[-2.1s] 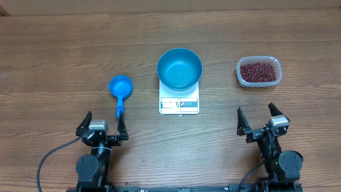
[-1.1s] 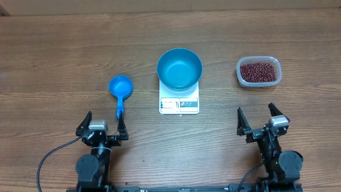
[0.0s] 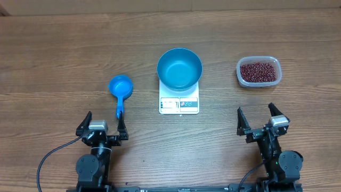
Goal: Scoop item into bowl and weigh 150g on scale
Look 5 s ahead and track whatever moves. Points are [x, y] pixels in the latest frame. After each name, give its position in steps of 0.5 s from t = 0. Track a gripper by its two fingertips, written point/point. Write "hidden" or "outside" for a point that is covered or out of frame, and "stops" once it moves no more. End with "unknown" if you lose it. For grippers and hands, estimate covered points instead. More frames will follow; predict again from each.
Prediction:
robot's left gripper: [92, 113]/[121, 112] [92, 113]/[121, 112] [92, 112]/[121, 113] [92, 112]/[121, 112] [92, 112]/[121, 113] [92, 113]/[121, 113] [87, 113]/[118, 113] [85, 106]/[116, 107] [87, 95]/[118, 96] [89, 88]/[120, 90] [92, 87]/[121, 90]

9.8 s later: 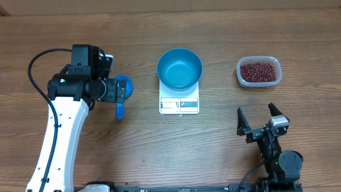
robot's left gripper: [94, 88]/[122, 91] [94, 87]/[122, 90] [94, 86]/[122, 89] [94, 86]/[122, 89] [94, 84]/[122, 87] [94, 83]/[122, 85] [94, 83]/[122, 86] [82, 85]/[112, 84] [87, 81]/[115, 80] [88, 78]/[115, 77] [92, 80]/[117, 80]

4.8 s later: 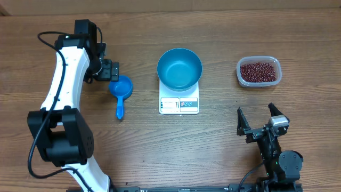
blue measuring scoop: [120, 92] [120, 92] [120, 92] [120, 92] [120, 92] [120, 92] [120, 91] [121, 89] [121, 87] [121, 85] [117, 69]
robot's left gripper: [90, 79]/[116, 79] [94, 82]/[119, 82] [97, 86]/[121, 87] [99, 85]/[118, 85] [100, 84]/[118, 84] [100, 84]/[118, 84] [104, 84]/[114, 84] [108, 84]/[110, 84] [110, 84]/[110, 84] [109, 81]/[109, 81] [105, 66]/[105, 66]

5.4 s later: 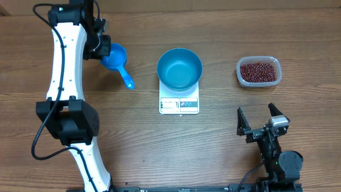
blue measuring scoop: [116, 62] [131, 58] [151, 62] [164, 60] [181, 54] [185, 54] [185, 52] [184, 47] [187, 52] stops
robot's left gripper: [104, 57]/[104, 57] [118, 51]/[118, 51] [141, 55]/[141, 55] [152, 56]/[152, 56] [164, 54]/[164, 54] [167, 56]/[167, 56] [167, 57]/[167, 57] [168, 57]/[168, 57] [172, 62]/[172, 62] stops
robot's right gripper: [240, 110]/[269, 104] [240, 110]/[269, 104] [240, 110]/[269, 104] [246, 106]/[275, 101] [260, 99]/[283, 98] [234, 58]/[253, 60] [216, 46]/[219, 54] [199, 49]/[203, 58] [198, 49]/[203, 56] [199, 52]/[202, 56] [201, 54]/[201, 54]

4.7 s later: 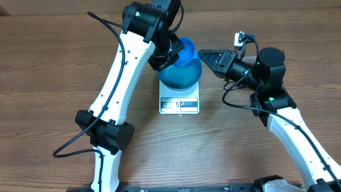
blue measuring scoop: [189, 54] [189, 54] [189, 54] [191, 57] [194, 59] [222, 53] hidden hidden hidden hidden hidden
robot's left gripper: [173, 62]/[173, 62] [171, 64]/[175, 60] [159, 70]/[184, 53] [148, 56]/[178, 40] [119, 52]/[155, 42] [117, 51]/[153, 42] [117, 51]/[153, 42] [120, 52]/[148, 47] [140, 58]/[140, 58] [161, 76]/[161, 76] [179, 83]/[179, 83]
robot's right gripper: [201, 54]/[201, 55] [201, 54]/[201, 54] [201, 54]/[201, 54] [202, 58]/[202, 58] [204, 60]/[204, 60] [226, 54]/[226, 54] [272, 56]/[272, 56] [283, 61]/[283, 61] [282, 62]/[282, 62] [282, 59]/[282, 59] [292, 61]/[292, 61]

